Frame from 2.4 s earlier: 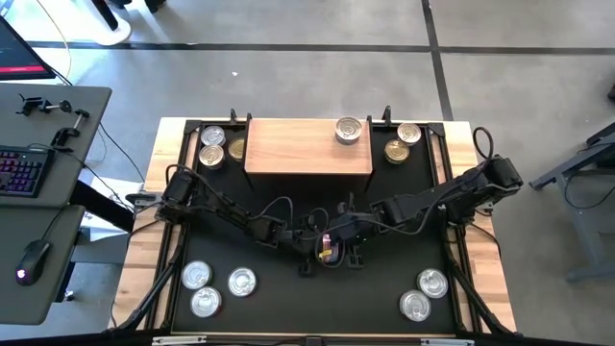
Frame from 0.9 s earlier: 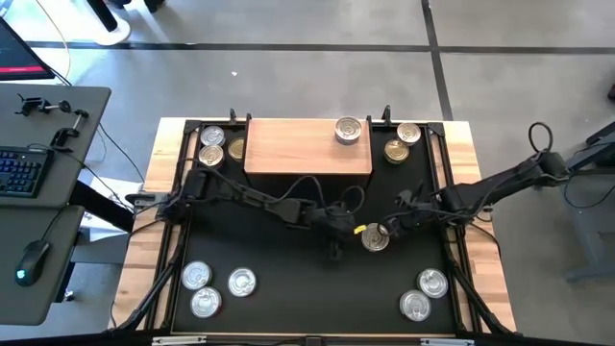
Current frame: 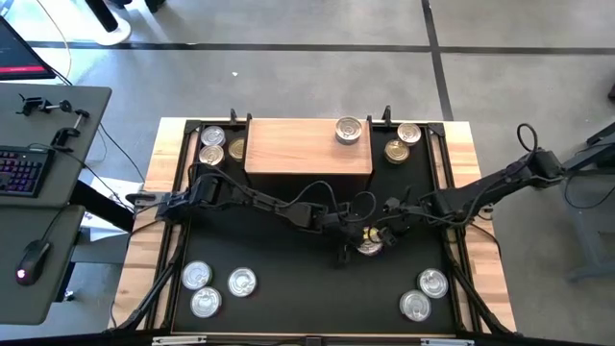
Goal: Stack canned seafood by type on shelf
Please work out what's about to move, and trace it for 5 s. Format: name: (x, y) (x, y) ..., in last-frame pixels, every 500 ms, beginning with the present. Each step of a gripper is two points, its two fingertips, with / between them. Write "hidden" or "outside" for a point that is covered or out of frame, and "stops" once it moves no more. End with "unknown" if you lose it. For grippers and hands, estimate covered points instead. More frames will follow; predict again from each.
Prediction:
can with blue and red label: (369, 242) (357, 250) (353, 252) (354, 251) (355, 250) (353, 251) (346, 245) (343, 161) (348, 125) hidden hidden
left gripper: (345, 261)/(352, 217) (336, 263)/(343, 218) (324, 247)/(332, 205) (312, 237)/(319, 211) (301, 228)/(306, 218) (287, 214)/(291, 211) (263, 185)/(266, 182) (252, 172)/(254, 170) stops
right gripper: (381, 244)/(374, 230) (371, 246)/(362, 234) (381, 242)/(373, 220) (375, 249)/(364, 227) (369, 257)/(355, 234) (362, 261)/(349, 238) (354, 256)/(344, 233) (347, 174)/(344, 149) (348, 139)/(350, 115) stops

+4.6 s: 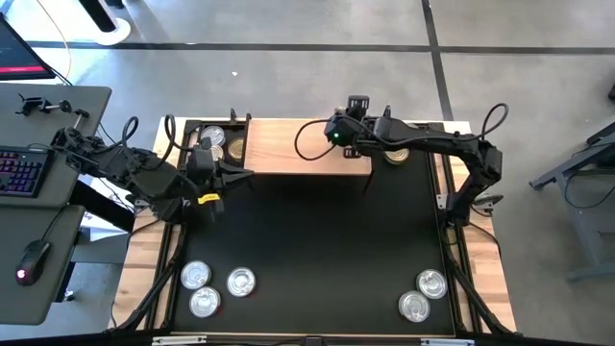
left gripper: (253, 174)/(255, 171) (253, 174)/(255, 171) (253, 174)/(255, 171) (253, 174)/(255, 171) (250, 185)/(251, 180) (246, 202)/(246, 196) (242, 220)/(240, 211) (230, 225)/(229, 207) (218, 229)/(219, 203) (211, 185)/(212, 159) (217, 173)/(213, 144)
right gripper: (346, 136)/(349, 111) (346, 136)/(349, 111) (346, 138)/(349, 109) (345, 140)/(349, 106) (338, 163)/(342, 129) (327, 198)/(331, 169) (316, 234)/(320, 210) (335, 235)/(340, 204) (354, 236)/(359, 198) (369, 223)/(386, 174) (369, 221)/(387, 173)

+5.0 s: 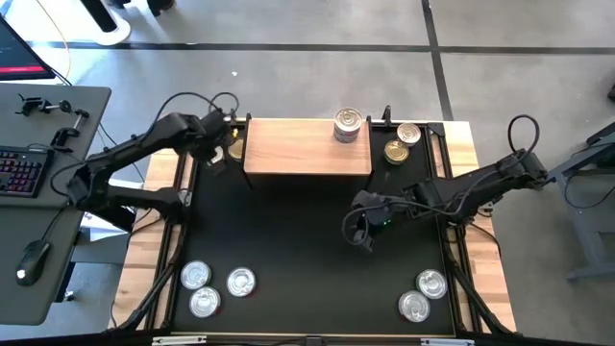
can with blue and red label: (211, 157) (211, 157) (211, 157) (212, 161) (212, 169) (212, 176) (207, 190) (211, 196) (218, 200) hidden hidden
wooden shelf: (307, 149) (307, 149) (307, 149) (307, 149) (307, 149) (307, 149) (310, 149) (313, 150) (317, 152) (320, 153) (322, 155)
left gripper: (217, 173)/(213, 144) (211, 173)/(216, 142) (209, 173)/(218, 144) (210, 178)/(219, 149) (216, 183)/(214, 158) (224, 186)/(205, 167) (223, 197)/(195, 183) (226, 204)/(199, 189) (231, 209)/(206, 193) (234, 228)/(226, 206) (244, 245)/(252, 219)

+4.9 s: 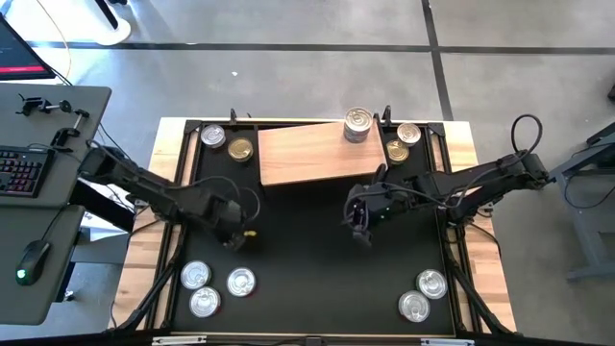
can with blue and red label: hidden (282, 233) (306, 230) (306, 229) (307, 229) (305, 228) (306, 232) (306, 236) stops
left gripper: (236, 245)/(244, 219) (277, 247)/(285, 220) (301, 246)/(309, 216) (294, 250)/(303, 214) (287, 254)/(297, 214) (285, 255)/(294, 215) (284, 262)/(293, 222) (279, 259)/(287, 229) (272, 248)/(277, 233) (266, 234)/(270, 231) (265, 223)/(268, 220)
right gripper: (366, 215)/(384, 165) (365, 213)/(383, 162) (367, 229)/(382, 183) (357, 229)/(378, 184) (344, 227)/(374, 184) (331, 225)/(364, 184) (323, 229)/(351, 186) (319, 235)/(335, 197) (316, 242)/(316, 212) (313, 247)/(301, 226) (309, 249)/(300, 226)

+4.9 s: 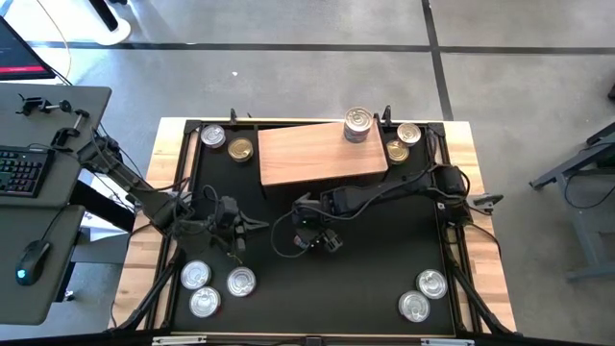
left gripper: (267, 227)/(270, 224) (256, 210)/(258, 207) (247, 201)/(249, 198) (238, 193)/(240, 190) (229, 185)/(231, 182) (229, 185)/(231, 182) (230, 187)/(232, 184) (231, 187)/(233, 184) (231, 186)/(233, 183) (230, 181)/(232, 178) (226, 173)/(228, 170)
right gripper: (310, 249)/(301, 227) (306, 247)/(297, 225) (322, 209)/(319, 186) (338, 170)/(341, 147) (355, 132)/(363, 108) (354, 134)/(362, 110) (354, 134)/(363, 110) (355, 134)/(363, 110) (355, 135)/(364, 111) (355, 136)/(364, 112) (354, 141)/(363, 115)

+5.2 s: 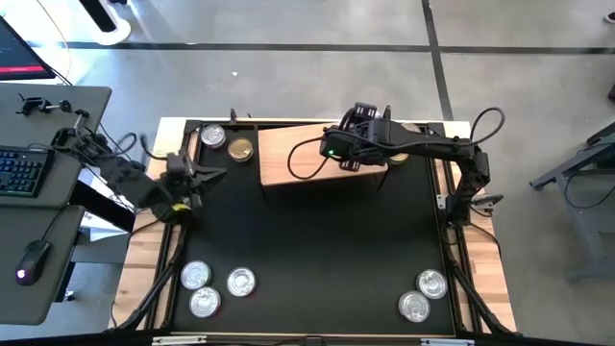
left gripper: (225, 173)/(227, 170) (233, 180)/(234, 177) (233, 180)/(235, 177) (235, 180)/(236, 178) (236, 181)/(238, 178) (239, 184)/(241, 181) (243, 188)/(245, 185) (246, 191)/(248, 188) (249, 192)/(251, 189) (253, 193)/(255, 190) (254, 197)/(255, 194)
right gripper: (354, 144)/(363, 116) (353, 147)/(363, 114) (348, 151)/(356, 115) (354, 136)/(361, 107) (363, 116)/(369, 96) (370, 111)/(368, 97) (374, 116)/(365, 102) (375, 120)/(364, 104) (373, 123)/(362, 106) (371, 127)/(360, 108) (368, 128)/(363, 107)

